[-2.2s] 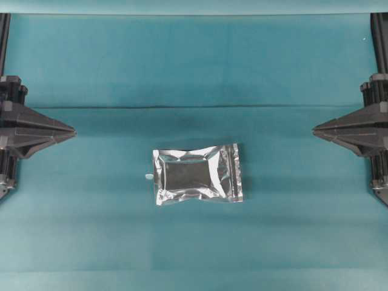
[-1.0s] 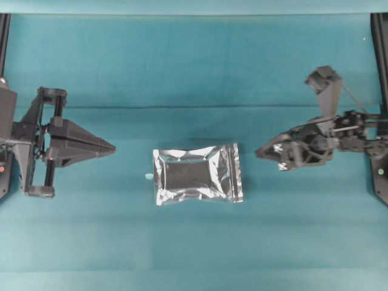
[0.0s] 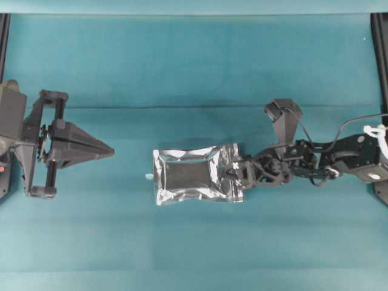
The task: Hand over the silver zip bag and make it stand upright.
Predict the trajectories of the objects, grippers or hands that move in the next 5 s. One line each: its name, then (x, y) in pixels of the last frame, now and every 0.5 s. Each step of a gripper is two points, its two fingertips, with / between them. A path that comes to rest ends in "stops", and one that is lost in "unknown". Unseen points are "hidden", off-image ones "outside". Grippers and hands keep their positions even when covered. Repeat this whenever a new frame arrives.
silver zip bag: (198, 174) (197, 174) (193, 173) (196, 170) (197, 163) (198, 157) (197, 155) (194, 158) (192, 160) stops
robot's left gripper: (117, 148)/(116, 153) (117, 147)/(116, 152) (116, 146)/(116, 152) (115, 144)/(115, 152) (101, 132)/(98, 165) (101, 128)/(98, 161) (106, 128)/(104, 161) (121, 127)/(121, 161) (154, 131)/(158, 168) (171, 141)/(174, 179) (184, 147)/(188, 184)
robot's right gripper: (220, 172)/(244, 167) (215, 173)/(233, 169) (222, 167)/(223, 167) (211, 154)/(212, 154) (197, 155)/(197, 154) (199, 137)/(199, 136) (198, 147)/(198, 146) (192, 145)/(192, 144) (191, 153)/(191, 152) stops

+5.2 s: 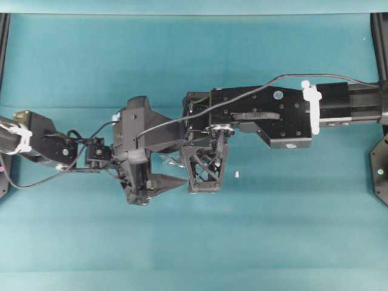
robot's left gripper: (186, 147)/(190, 183) (190, 146)/(195, 181) (194, 147)/(199, 178) (193, 157)/(195, 170) (192, 158)/(195, 171) (192, 160)/(194, 171) (190, 164)/(191, 175) (189, 164)/(191, 175) (190, 166)/(191, 176) (190, 168)/(191, 179) (192, 168)/(192, 179)
robot's right gripper: (191, 154)/(191, 153) (191, 154)/(191, 154) (190, 154)/(190, 154) (190, 153)/(190, 152) (188, 158)/(188, 150) (186, 174)/(184, 133) (181, 164)/(180, 121) (194, 156)/(196, 110) (222, 155)/(223, 107) (249, 161)/(248, 114) (253, 162)/(252, 115)

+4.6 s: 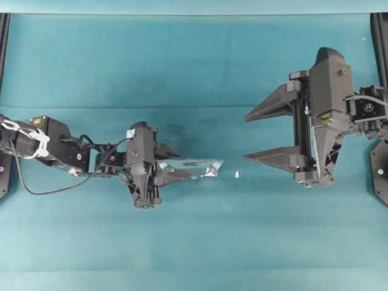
robot's right gripper: (249, 161)/(248, 114) (255, 161)/(254, 114) (257, 168)/(255, 121) (257, 169)/(255, 121) (258, 169)/(255, 122) (258, 169)/(256, 123) stops

